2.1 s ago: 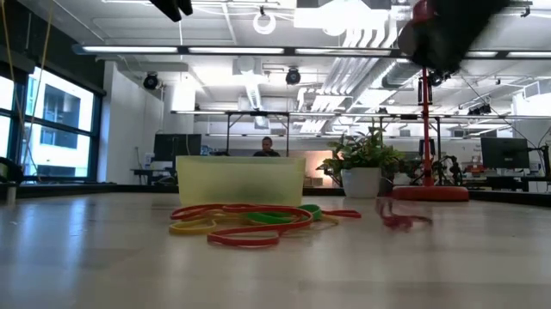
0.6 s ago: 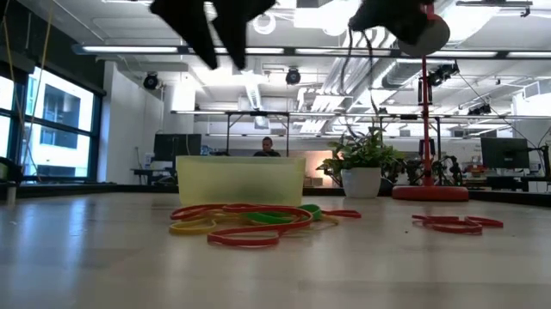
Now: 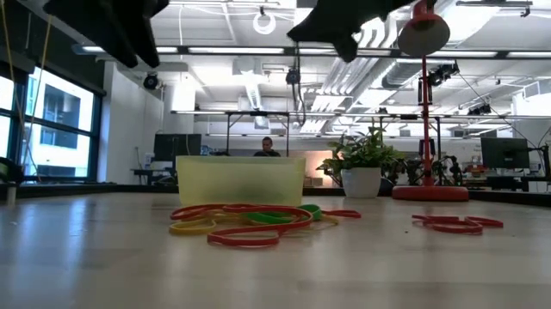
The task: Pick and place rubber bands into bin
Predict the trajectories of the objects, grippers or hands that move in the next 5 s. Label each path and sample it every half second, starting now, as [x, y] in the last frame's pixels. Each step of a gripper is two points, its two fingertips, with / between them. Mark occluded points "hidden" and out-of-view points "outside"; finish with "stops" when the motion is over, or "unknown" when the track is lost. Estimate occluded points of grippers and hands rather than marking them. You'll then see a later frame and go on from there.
red rubber band: [298, 83] [263, 130] hidden hidden hidden hidden hidden hidden hidden hidden hidden
red rubber band: [212, 211] [212, 211] [212, 211] [212, 211] [212, 211] [212, 211] [212, 211] [212, 211] [212, 211] [214, 209] [219, 202]
robot's left gripper: [157, 68]/[138, 69] [137, 88]/[118, 89] [143, 84]/[127, 86] [144, 83]/[128, 84] [158, 113]/[140, 108] [186, 166]/[174, 163] [187, 188]/[178, 181] [185, 216]/[177, 207] [199, 215]/[194, 205] [204, 217]/[203, 214] [205, 215]/[205, 214]
robot's right gripper: [288, 37]/[288, 37] [260, 94]/[260, 94] [258, 106]/[263, 119] [271, 80]/[270, 106] [310, 97]/[306, 118] [340, 91]/[335, 106] [365, 40]/[362, 55] [385, 35]/[382, 48] [389, 40]/[386, 52] stops

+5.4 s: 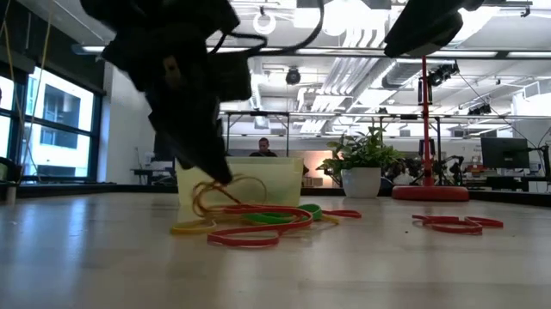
red rubber band: [224, 197] [219, 161] [237, 105] [229, 46] [214, 101] [235, 133] [247, 153] [247, 153] hidden hidden hidden
robot's left gripper: [227, 185]/[227, 185] [235, 114]/[235, 114] [240, 39]/[240, 39] outside [228, 74]/[228, 74] [242, 116]/[242, 116] [249, 131]/[249, 131] [248, 131]/[248, 131] [248, 131]/[248, 132] [271, 83]/[267, 81] [276, 58]/[264, 60]
robot's right gripper: [391, 45]/[387, 56] [389, 49]/[386, 59] [386, 52]/[383, 61] [377, 58]/[376, 67] [363, 52]/[363, 61] [362, 52]/[362, 61] [359, 51]/[360, 61] [357, 53]/[359, 64] [354, 57]/[357, 68] [364, 90]/[370, 100] [370, 120]/[383, 129]

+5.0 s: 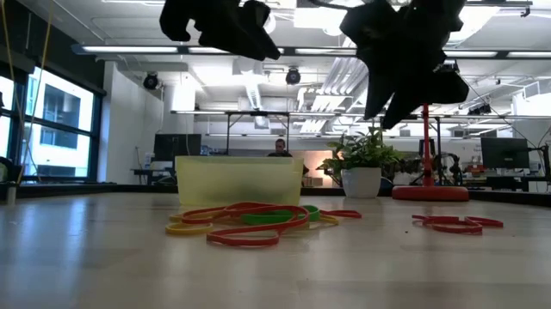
red rubber band: [457, 224] [457, 224] [457, 224] [457, 224] [457, 224] [457, 224] [455, 222] [455, 222] [455, 220] [440, 210] [379, 160]
robot's left gripper: [276, 58]/[264, 60] [282, 44]/[268, 45] [255, 57]/[234, 53] [251, 65]/[240, 59] [248, 70]/[241, 64] [249, 71]/[243, 67] [249, 71]/[244, 67] [246, 74]/[240, 70] [242, 77]/[235, 73] stops
robot's right gripper: [370, 120]/[383, 129] [370, 129]/[385, 136] [359, 108]/[368, 119] [460, 112]/[448, 119] [486, 169]/[469, 178] [488, 199]/[464, 199] [457, 229]/[438, 224] [448, 231]/[433, 229] [445, 234]/[439, 234] [443, 221]/[442, 221] [390, 111]/[390, 111]

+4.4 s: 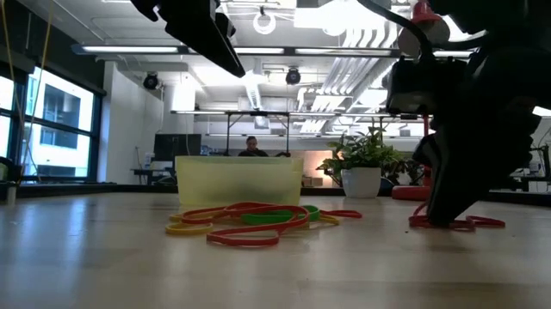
red rubber band: [455, 220] [381, 171] [368, 114] [356, 91] [313, 76] [286, 94] [275, 126] [281, 142] hidden hidden hidden
robot's left gripper: [242, 77]/[235, 73] [242, 77]/[236, 73] [237, 81]/[231, 77] [216, 54]/[207, 48] [173, 25]/[161, 20] [168, 24]/[158, 21] [171, 23]/[162, 22] [166, 43]/[158, 44] [168, 45]/[160, 46] [167, 45]/[158, 43] [165, 35]/[149, 26]
robot's right gripper: [442, 230]/[441, 230] [400, 132]/[400, 133] [362, 51]/[362, 51] [339, 38]/[339, 38] [315, 32]/[315, 32] [296, 51]/[296, 51] [276, 94]/[276, 94] [271, 112]/[275, 120] [275, 119]/[285, 141] [251, 71]/[258, 88] [291, 68]/[290, 83]

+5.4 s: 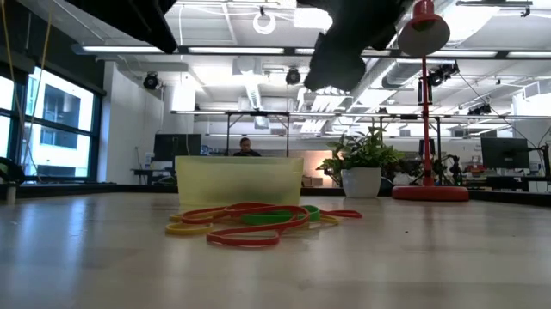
robot's left gripper: [178, 53]/[155, 44] [196, 113]/[175, 113] [245, 146]/[238, 146] [248, 148]/[242, 151] [259, 185]/[251, 191] [256, 201]/[247, 207] [249, 205]/[246, 207] [261, 193]/[260, 193] [318, 105]/[318, 105] [274, 183]/[262, 188] [285, 185]/[268, 195]
robot's right gripper: [314, 70]/[307, 87] [328, 65]/[323, 83] [392, 21]/[385, 41] [398, 18]/[392, 37] [384, 14]/[380, 34] [383, 12]/[380, 32] [383, 13]/[380, 32] [383, 13]/[380, 32] [383, 14]/[380, 33] [382, 22]/[380, 39] [382, 26]/[379, 43]

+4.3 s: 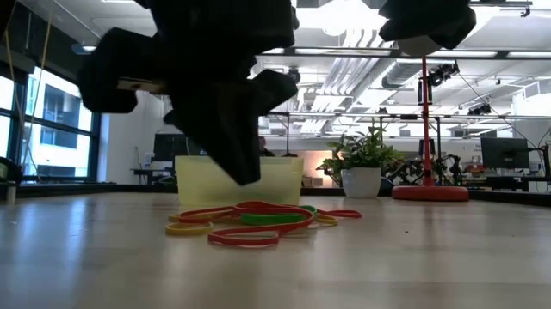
red rubber band: [260, 226] [260, 226] [260, 227] [276, 207] [297, 181] [306, 154] [277, 127] [272, 131] [256, 148] hidden hidden
robot's left gripper: [255, 181]/[250, 183] [283, 179]/[264, 189] [274, 204]/[260, 213] [270, 217]/[266, 220] [288, 189]/[288, 189] [317, 90]/[317, 90] [274, 85]/[274, 85] [268, 91]/[268, 91] [249, 131]/[249, 131] [254, 140]/[248, 141] [257, 64]/[247, 64]
robot's right gripper: [384, 19]/[381, 37] [383, 23]/[381, 40] [380, 28]/[378, 44] [380, 28]/[378, 44] [381, 29]/[379, 45] [381, 29]/[379, 45] [382, 31]/[380, 46] [380, 34]/[378, 49] [378, 35]/[377, 50] [368, 44]/[369, 59] [369, 64]/[371, 75]

